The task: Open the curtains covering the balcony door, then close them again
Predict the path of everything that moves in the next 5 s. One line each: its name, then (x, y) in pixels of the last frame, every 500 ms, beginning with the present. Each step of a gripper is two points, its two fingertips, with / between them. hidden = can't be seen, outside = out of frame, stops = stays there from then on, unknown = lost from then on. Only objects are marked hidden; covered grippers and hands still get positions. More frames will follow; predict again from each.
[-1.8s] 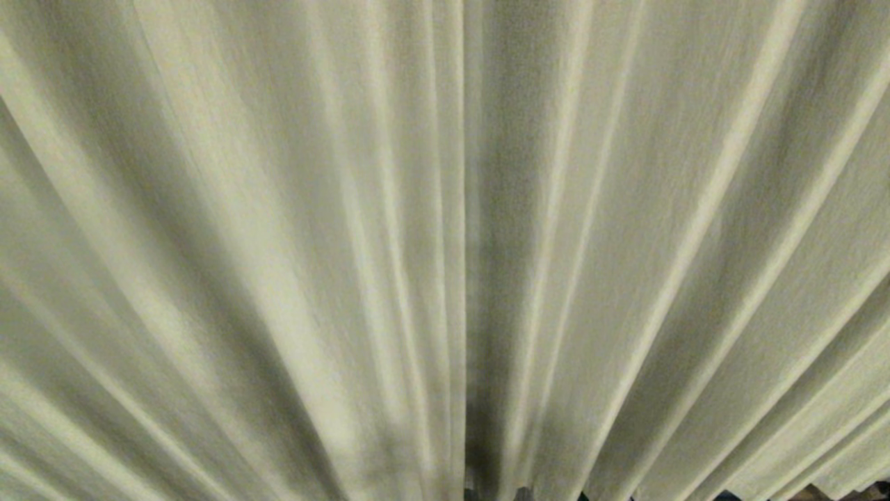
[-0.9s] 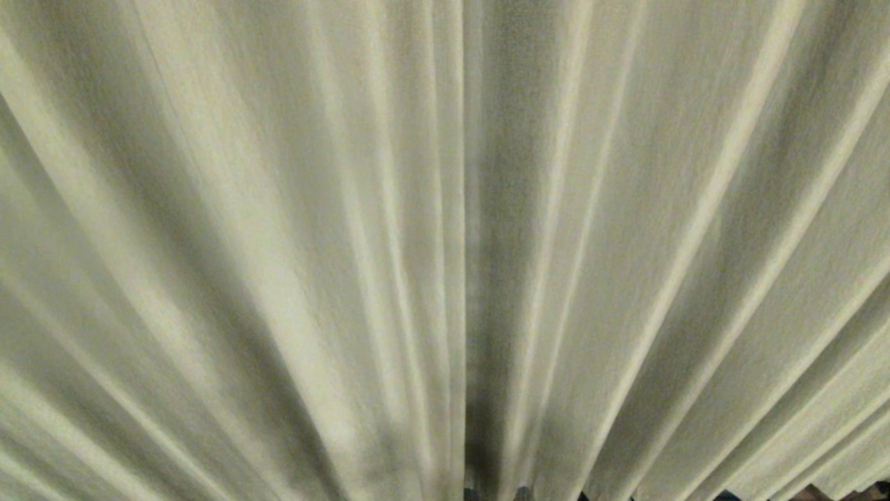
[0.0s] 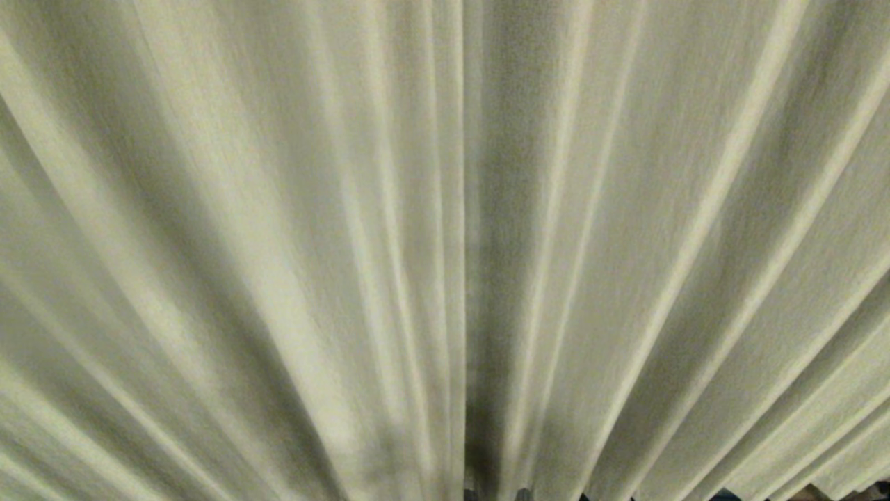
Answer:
beige curtain panel: (231, 250) (231, 250) (231, 250) (231, 250) (231, 250) (231, 250) (231, 250) (228, 252) (225, 254) (219, 256) (210, 257)
robot's left gripper: outside outside (7, 327)/(5, 330) (184, 120)/(183, 120) (346, 50)/(389, 35) (352, 27)/(436, 12) (369, 22)/(465, 17) (367, 34)/(462, 42) (338, 47)/(426, 58) (312, 46)/(398, 58) (285, 34)/(371, 43)

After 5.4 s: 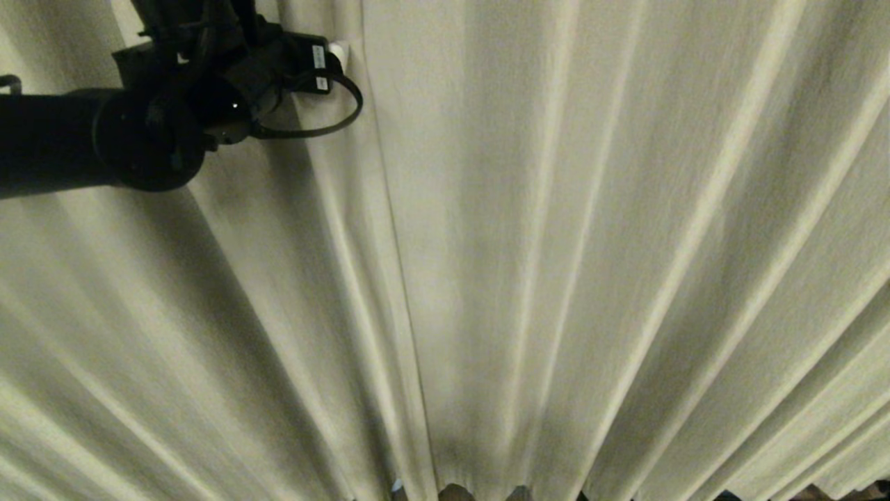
beige curtain panel: (203, 259) (197, 261) (191, 263) (186, 264) (186, 264) (186, 264) (181, 267) (166, 276) (144, 293) (120, 315) (105, 340)
white sheer curtain: hidden hidden hidden (360, 181) (360, 181) (360, 181) (351, 180) (330, 178) (302, 179) (272, 183) (247, 188)
robot's left gripper: (262, 33)/(348, 41) (220, 34)/(312, 42) (198, 27)/(294, 32) (211, 18)/(306, 21) (251, 35)/(322, 36) (294, 43)/(298, 44) (269, 39)/(274, 39) (194, 8)/(199, 8) (87, 5)/(92, 4) (10, 28)/(13, 27) outside

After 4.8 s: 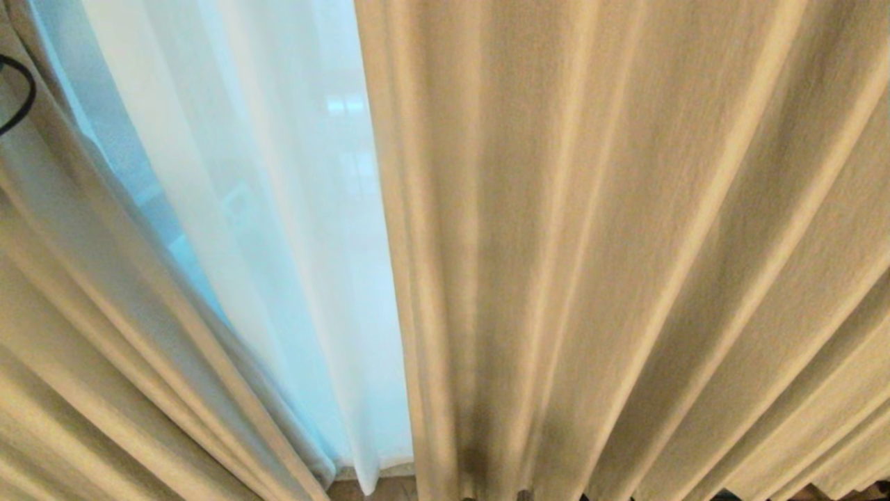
beige curtain panel: (107, 327) (102, 358) (102, 379) (98, 388) (92, 399) (90, 408) (88, 405) (96, 379) (132, 281) (158, 275) (153, 273)
white sheer curtain: (254, 188) (236, 188) (227, 192) (225, 198) (220, 202) (217, 203) (218, 203) (231, 202) (288, 198) (325, 190) (332, 198)
robot's left gripper: outside outside outside outside outside outside outside outside (81, 91)/(85, 90) (161, 122)/(165, 121) (155, 132)/(177, 127)

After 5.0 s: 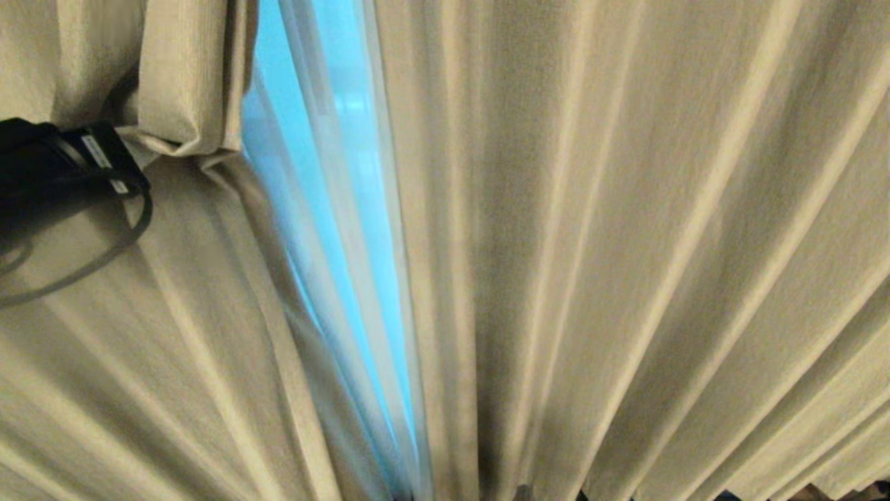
beige curtain panel: (153, 273) (175, 266) (197, 259) (219, 253) (227, 251) (218, 252) stops
beige curtain panel: (648, 244) (650, 244) (652, 245) (660, 245) (669, 246) (662, 246) stops
robot's left gripper: (155, 132)/(177, 127) (147, 189)/(207, 179) (131, 281)/(207, 275) (158, 365)/(160, 365) (126, 436)/(128, 437) outside outside outside outside outside outside

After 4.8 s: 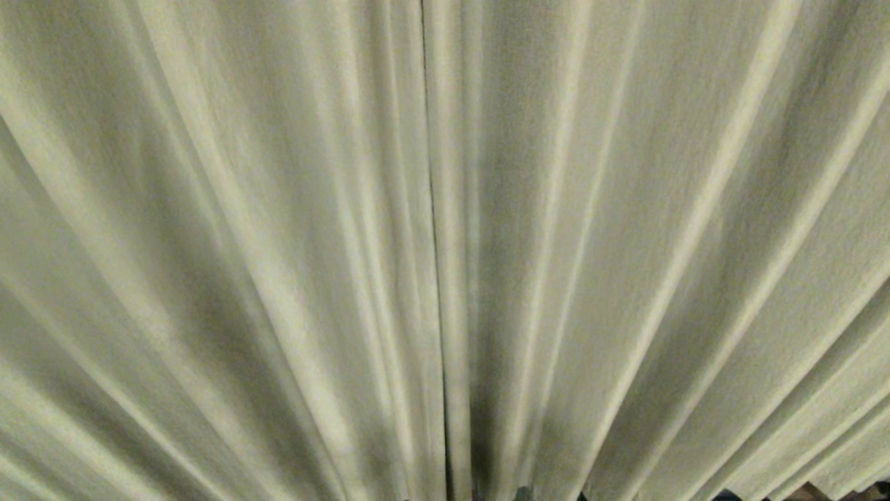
beige curtain panel: (218, 252) (218, 252) (218, 252) (218, 252) (218, 252) (218, 252) (218, 254) (212, 257) (200, 259) (189, 261) (181, 262)
white sheer curtain: hidden hidden hidden hidden hidden hidden hidden hidden (384, 137) (372, 170) (362, 193)
robot's left gripper: outside outside (41, 128)/(61, 133) (160, 11)/outside outside outside outside (307, 13)/(380, 23) outside/(338, 4) (212, 2)/(289, 12) (229, 13)/(292, 20)

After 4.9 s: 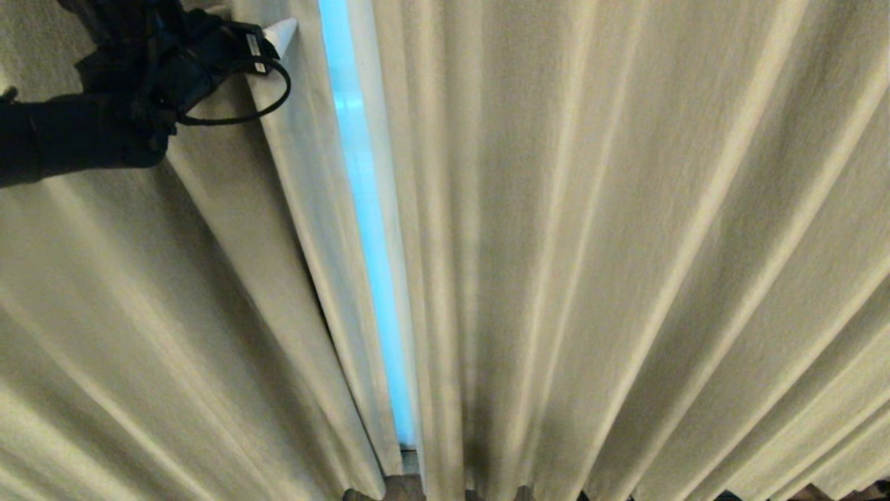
beige curtain panel: (181, 262) (186, 264) (185, 264) (176, 271) (149, 293) (107, 334) (91, 355) (95, 368) (89, 389) (81, 410) (82, 416)
beige curtain panel: (645, 244) (645, 244) (645, 244) (647, 244) (646, 244) (643, 244) (642, 244) (644, 244) (652, 246) (662, 249) (687, 254)
white sheer curtain: (363, 195) (359, 179) (359, 178) (343, 172) (301, 170) (237, 185) (190, 207) (186, 205) (190, 214) (193, 225) (195, 227)
white sheer curtain: (387, 195) (387, 195) (387, 195) (392, 195) (391, 195) (384, 195) (384, 195) (388, 195) (397, 195) (407, 195) (438, 199)
robot's left gripper: (223, 12)/(293, 19) (278, 22)/(281, 23) (286, 10)/(289, 10) outside outside outside stops

